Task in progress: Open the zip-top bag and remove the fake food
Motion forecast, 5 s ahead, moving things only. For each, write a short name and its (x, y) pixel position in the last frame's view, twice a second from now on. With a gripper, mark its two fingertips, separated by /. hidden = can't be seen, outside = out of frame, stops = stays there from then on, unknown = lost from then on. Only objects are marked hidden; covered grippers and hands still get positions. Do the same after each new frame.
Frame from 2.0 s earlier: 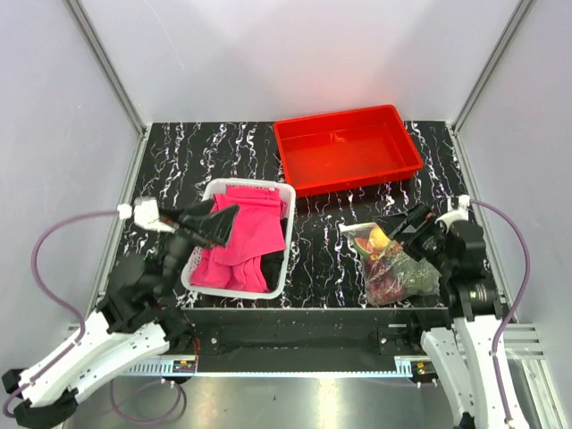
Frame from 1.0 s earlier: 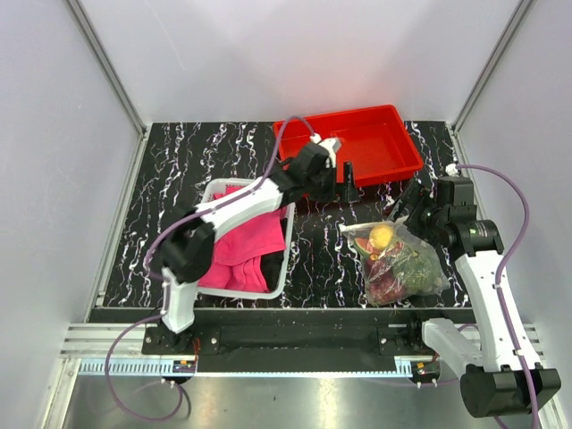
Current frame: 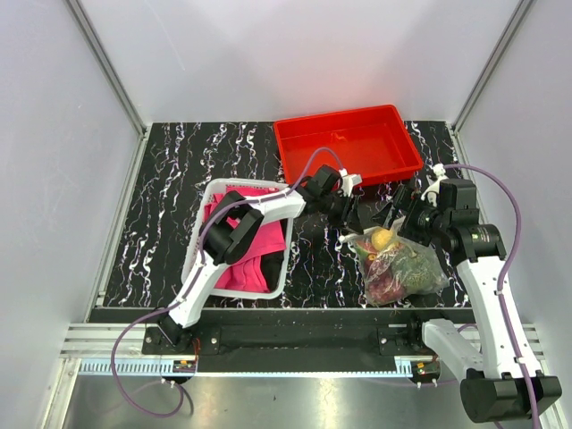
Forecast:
clear zip-top bag: (397, 265) (396, 258) (396, 254) (397, 249) (387, 237) (380, 227) (379, 225) (379, 220) (380, 221) (380, 222) (375, 230)
yellow fake lemon: (382, 239) (388, 232) (394, 232) (400, 232) (393, 225) (386, 222) (384, 222) (383, 219) (384, 221) (384, 222) (382, 226)
fake watermelon slice: (369, 247) (372, 241) (377, 237) (382, 233) (377, 228) (371, 225) (369, 221) stops
dark red fake apple: (380, 267) (381, 265) (381, 261) (382, 257) (375, 251) (367, 247) (366, 247) stops
green fake melon: (416, 270) (414, 266) (413, 260) (412, 254) (399, 242) (389, 235) (388, 233) (385, 229) (387, 230) (388, 230) (385, 237)
purple fake grapes: (385, 289) (386, 287) (384, 281) (382, 276) (370, 266) (361, 259) (359, 258) (358, 254) (358, 255) (358, 255) (352, 255)
robot's left gripper: (358, 233)/(363, 233) (365, 217)/(365, 217) (374, 205)/(374, 205) (383, 216)/(383, 216) (378, 214)/(378, 214) (363, 204)/(377, 215) (335, 227)/(351, 246) (346, 217)/(364, 234) (352, 213)/(364, 223) (345, 221)/(361, 235) (352, 225)/(352, 225)
robot's right gripper: (373, 220)/(397, 230) (389, 208)/(414, 226) (393, 182)/(413, 204) (398, 199)/(407, 210) (394, 202)/(394, 202) (389, 199)/(389, 199) stops

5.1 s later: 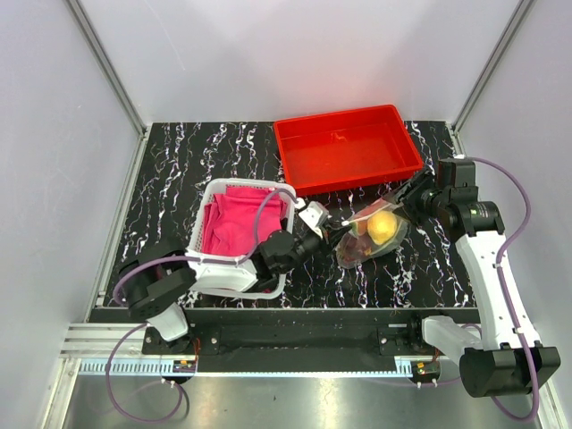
clear zip-top bag: (374, 232) (372, 235) (369, 233) (369, 236) (367, 237) (366, 237) (364, 238) (362, 239) (361, 239) (349, 234) (334, 227)
yellow fake lemon: (382, 227) (383, 229) (375, 234) (375, 234) (375, 234) (374, 233) (370, 237) (365, 240) (361, 240) (345, 232) (328, 223)
fake watermelon slice: (367, 220) (368, 222) (360, 228) (360, 228) (359, 228) (359, 228) (355, 229) (352, 228) (348, 227) (335, 219) (322, 210)
dark red fake apple: (360, 246) (357, 246) (350, 244) (348, 245) (346, 246) (345, 247) (342, 245) (338, 243) (336, 242) (322, 234) (307, 227)
green fake melon: (384, 239) (383, 240) (380, 242) (380, 243) (379, 244) (378, 244) (376, 245) (375, 247) (373, 249) (360, 248) (344, 245)
purple fake grapes: (349, 256) (347, 257) (340, 251) (338, 253) (337, 255) (335, 256) (332, 253) (328, 247) (326, 244) hidden hidden
robot's left gripper: (351, 225)/(351, 225) (352, 222)/(352, 222) (343, 224)/(343, 224) (345, 225)/(345, 225) (346, 226)/(346, 226) (347, 223)/(347, 223) (341, 221)/(341, 221) (337, 216)/(343, 224) (341, 219)/(341, 219) (318, 204)/(318, 204) (301, 189)/(301, 189)
robot's right gripper: (385, 197)/(394, 209) (370, 202)/(394, 206) (352, 211)/(366, 197) (345, 214)/(351, 202) (338, 215)/(343, 206) (339, 212)/(340, 210) (346, 213)/(346, 213) (349, 215)/(349, 215) (352, 215)/(352, 215) (379, 219)/(379, 219) (388, 229)/(388, 229)

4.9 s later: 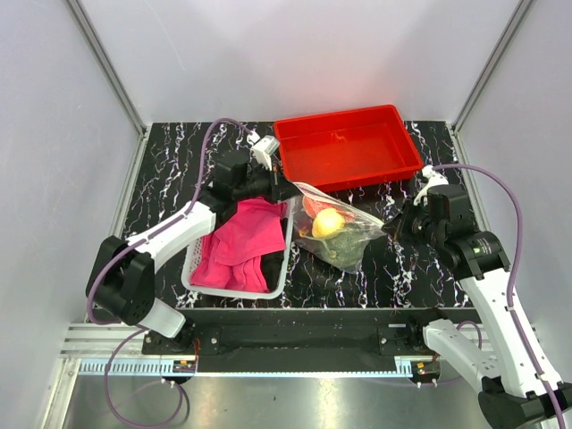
clear zip-top bag: (334, 228) (334, 225) (337, 227) (338, 229) (342, 232) (354, 243) (357, 246) (358, 243) (358, 239) (362, 239) (357, 247)
yellow fake lemon: (328, 223) (330, 222) (330, 226) (331, 227) (334, 229) (341, 235) (347, 237) (349, 236) (351, 232) (372, 258) (367, 265)
fake watermelon slice: (322, 210) (322, 209) (320, 212) (321, 215) (337, 216) (354, 219) (359, 222) (363, 224) (366, 226) (370, 227) (361, 232)
green fake melon: (344, 246) (343, 243) (344, 245) (345, 246) (348, 251) (359, 266) (361, 270) (360, 268) (358, 261) (357, 262) (355, 271)
robot's left gripper: (300, 189)/(300, 189) (305, 192)/(305, 192) (305, 198)/(305, 198) (308, 200)/(308, 200) (302, 200)/(310, 205) (324, 207)/(334, 217) (324, 222)/(336, 228) (338, 203)/(352, 208) (352, 203)/(352, 203) (363, 206)/(363, 206) (342, 206)/(351, 211)
robot's right gripper: (388, 228)/(388, 228) (368, 220)/(391, 222) (354, 209)/(375, 207) (343, 211)/(357, 209) (351, 210)/(351, 210) (364, 217)/(364, 217) (364, 225)/(364, 225) (365, 227)/(365, 227) (370, 228)/(370, 228) (381, 226)/(381, 226) (378, 227)/(378, 227)

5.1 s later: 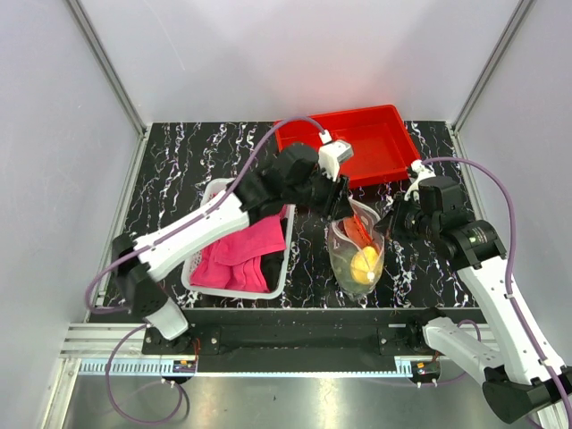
yellow fake lemon: (365, 265) (359, 266) (360, 269) (357, 271) (353, 265) (351, 246) (344, 207) (315, 148) (306, 165) (308, 169) hidden
robot's left gripper: (344, 206)/(353, 213) (362, 225)/(370, 231) (355, 238)/(371, 250) (358, 251)/(376, 265) (367, 255)/(369, 257) (362, 231)/(365, 234) (348, 183)/(352, 187) (315, 126)/(320, 127) (305, 149)/(309, 149) (297, 159)/(315, 158) (334, 179)/(349, 187)
robot's right gripper: (377, 227)/(377, 227) (374, 226)/(374, 226) (374, 226)/(374, 226) (374, 227)/(374, 227) (374, 227)/(374, 227) (379, 229)/(379, 229) (378, 230)/(378, 230) (388, 229)/(388, 229) (387, 231)/(387, 231) (384, 234)/(384, 234) (377, 236)/(377, 236)

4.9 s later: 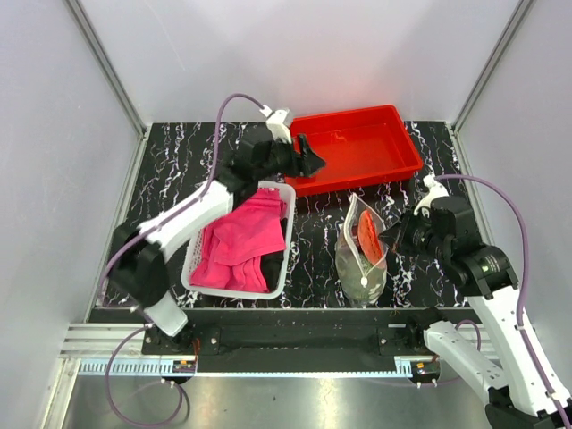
clear zip-top bag: (361, 251) (359, 261) (357, 265) (357, 267) (356, 268) (357, 270) (360, 271) (362, 272) (364, 273) (367, 276) (368, 280)
fake watermelon slice: (369, 237) (360, 247) (356, 254) (350, 262) (344, 268) (345, 271) (349, 273) (351, 274) (352, 275) (352, 274) (352, 269)
green fake melon: (361, 279) (363, 286) (365, 287) (366, 289) (366, 291) (366, 291) (372, 291) (375, 290) (376, 289) (379, 294) (377, 300)
robot's left gripper: (308, 161)/(325, 163) (351, 211)/(363, 215) (346, 228)/(361, 230) (348, 240)/(368, 236) (346, 251)/(365, 248) (348, 248)/(368, 254) (339, 246)/(358, 257) (330, 257)/(348, 267) (334, 264)/(351, 269) (337, 265)/(352, 270) (351, 259)/(351, 260)

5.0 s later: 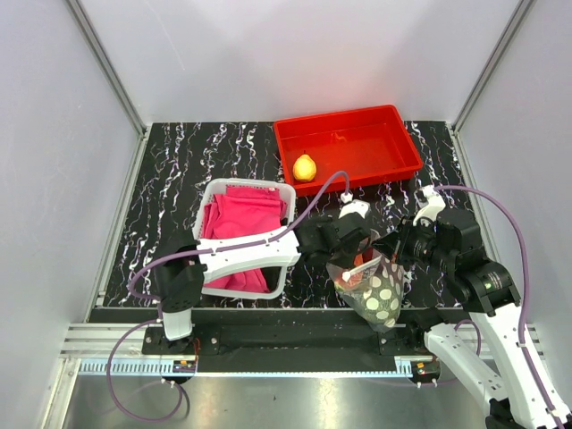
clear zip-top bag: (368, 280) (358, 273) (361, 271) (365, 268) (384, 264) (385, 260) (380, 261) (373, 258) (366, 258) stops
fake watermelon slice: (352, 270) (359, 253) (362, 239) (351, 183) (345, 152) (343, 147) (347, 148) stops
dark red fake apple: (365, 257) hidden hidden (357, 253) (378, 247) (378, 243) (375, 246) (371, 244) (359, 249) (361, 245) (363, 244)
green fake melon: (377, 300) (360, 299) (366, 296) (368, 291) (393, 282) (393, 277) (387, 280) (382, 279) (374, 268) (370, 269) (370, 272)
robot's left gripper: (350, 259)/(351, 259) (359, 243)/(359, 243) (355, 233)/(355, 233) (352, 180)/(353, 181) (333, 135)/(334, 135) (333, 143)/(333, 143) (320, 144)/(336, 139) (315, 156)/(332, 157) (356, 232)/(361, 235) (346, 238)/(352, 242) (357, 252)/(361, 255)
robot's right gripper: (374, 243)/(374, 243) (384, 235)/(384, 235) (390, 236)/(390, 236) (389, 238)/(389, 238) (409, 233)/(409, 233) (409, 230)/(409, 230) (406, 230)/(406, 230) (394, 229)/(394, 229) (377, 226)/(377, 226) (374, 226)/(374, 226) (372, 227)/(372, 227)

